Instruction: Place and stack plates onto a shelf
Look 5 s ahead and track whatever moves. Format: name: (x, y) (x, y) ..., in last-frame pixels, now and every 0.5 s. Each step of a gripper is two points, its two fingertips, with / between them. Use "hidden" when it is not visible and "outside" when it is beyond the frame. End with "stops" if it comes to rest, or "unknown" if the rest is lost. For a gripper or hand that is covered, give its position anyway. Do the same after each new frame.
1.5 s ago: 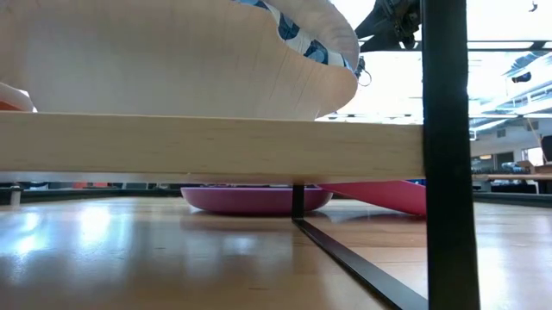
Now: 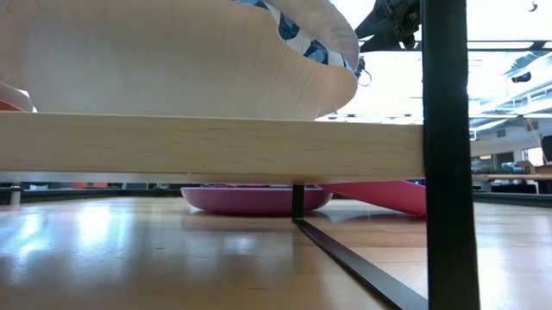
blue-patterned paper plates: (172, 50) (172, 50) (172, 49) (172, 49) (171, 49) (167, 48) (167, 48) (165, 48) (157, 48) (156, 54) (155, 61)

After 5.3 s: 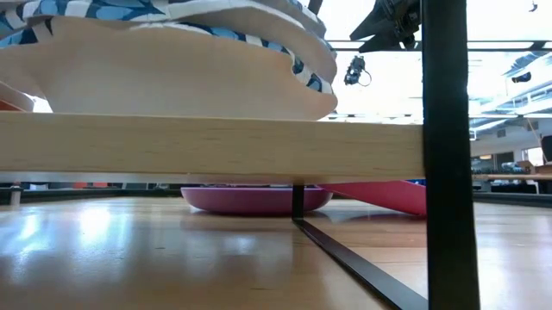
pink plastic plate: (392, 190) (392, 190) (392, 190) (392, 190) (392, 190) (392, 190) (392, 190) (396, 190) (411, 194) (427, 199) (433, 201)
robot's left gripper: outside outside outside (181, 11)/(173, 2) (191, 37)/(189, 31) stops
robot's right gripper: (351, 39)/(359, 51) (351, 35)/(357, 49) (352, 24)/(353, 42) (357, 5)/(352, 29) (334, 69)/(335, 82) (329, 141)/(332, 147) (332, 155)/(332, 164) (333, 158)/(333, 166) (335, 176)/(335, 181) (338, 175)/(338, 179) (355, 183)/(353, 187)

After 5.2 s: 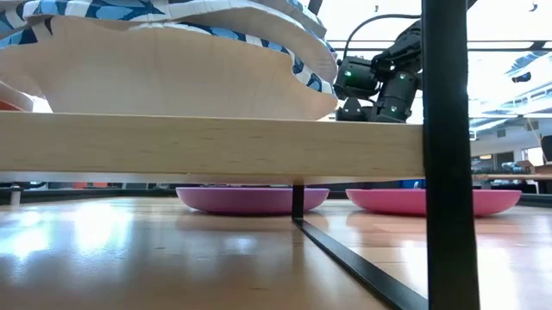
pink plastic plate: (434, 201) (434, 201) (418, 201) hidden hidden (269, 121) hidden hidden hidden hidden hidden
purple plastic plate: (253, 200) (253, 200) (240, 199) stops
robot's left gripper: (191, 36)/(188, 30) (191, 36)/(188, 30) (191, 36)/(188, 30) (191, 36)/(189, 30) (192, 37)/(191, 30) (211, 26)/(214, 20) (207, 29)/(213, 25) (214, 50)/(220, 49) (214, 52)/(220, 51) (217, 55)/(217, 55) (218, 55)/(219, 55)
robot's right gripper: (363, 186)/(359, 189) (378, 193)/(374, 194) (385, 195)/(385, 195) (387, 187)/(387, 187) (350, 132)/(350, 132) (312, 97)/(312, 97) (296, 82)/(296, 83) (284, 68)/(285, 68) (284, 67)/(284, 68) (284, 68)/(285, 68) (287, 72)/(287, 73)

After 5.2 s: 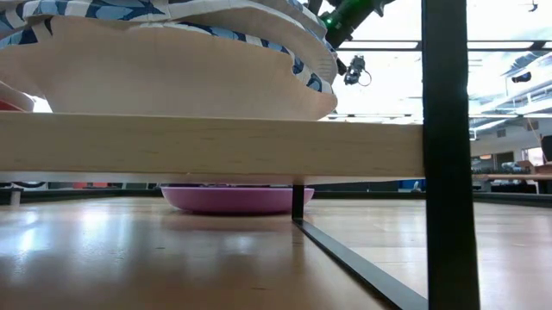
robot's left gripper: (217, 56)/(219, 55) (214, 57)/(222, 54) (214, 57)/(223, 53) (216, 56)/(221, 54) (217, 56)/(218, 55) (217, 56)/(218, 56) (197, 51)/(198, 50) (119, 57)/(119, 55) outside outside outside
robot's right gripper: (291, 77)/(291, 77) (293, 80)/(294, 80) (287, 74)/(287, 74) (283, 70)/(284, 70) (282, 68)/(284, 70) (282, 70)/(289, 77) (282, 68)/(288, 78) (280, 61)/(285, 73) (283, 64)/(288, 76) (280, 57)/(284, 71) (278, 50)/(281, 65)

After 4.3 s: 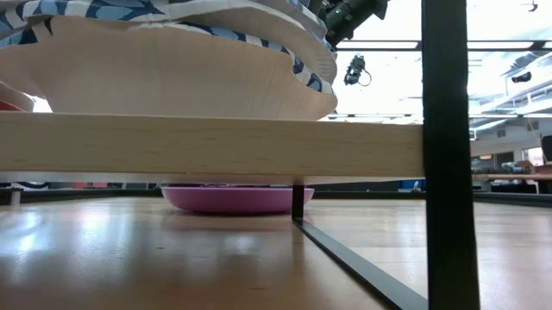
robot's left gripper: outside outside outside (9, 80)/outside (48, 95)/(24, 81) (81, 103)/(60, 91) (40, 93)/(9, 74) (50, 84)/(20, 62) (98, 61)/(74, 38) (136, 51)/(119, 29) (136, 51)/(120, 29)
robot's right gripper: (282, 61)/(286, 74) (278, 51)/(282, 66) (278, 51)/(281, 65) (278, 51)/(282, 65) (278, 51)/(282, 65) (278, 51)/(282, 65) (279, 51)/(283, 66) (326, 21)/(325, 41) outside/(385, 2) outside/(506, 40) outside

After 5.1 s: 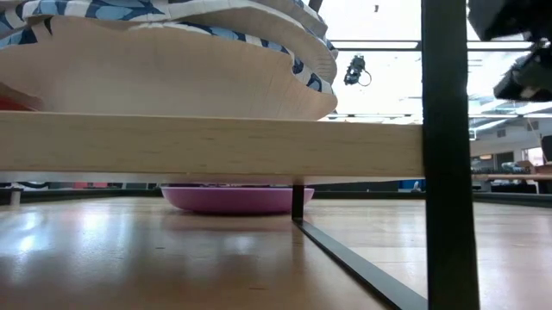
robot's left gripper: (136, 51)/(120, 29) (136, 50)/(120, 29) (136, 50)/(120, 29) (136, 51)/(120, 29) (136, 51)/(120, 29) (136, 50)/(120, 29) (136, 51)/(120, 29) (136, 50)/(120, 29) (136, 51)/(120, 29) (129, 93)/(117, 80) (132, 115)/(123, 106)

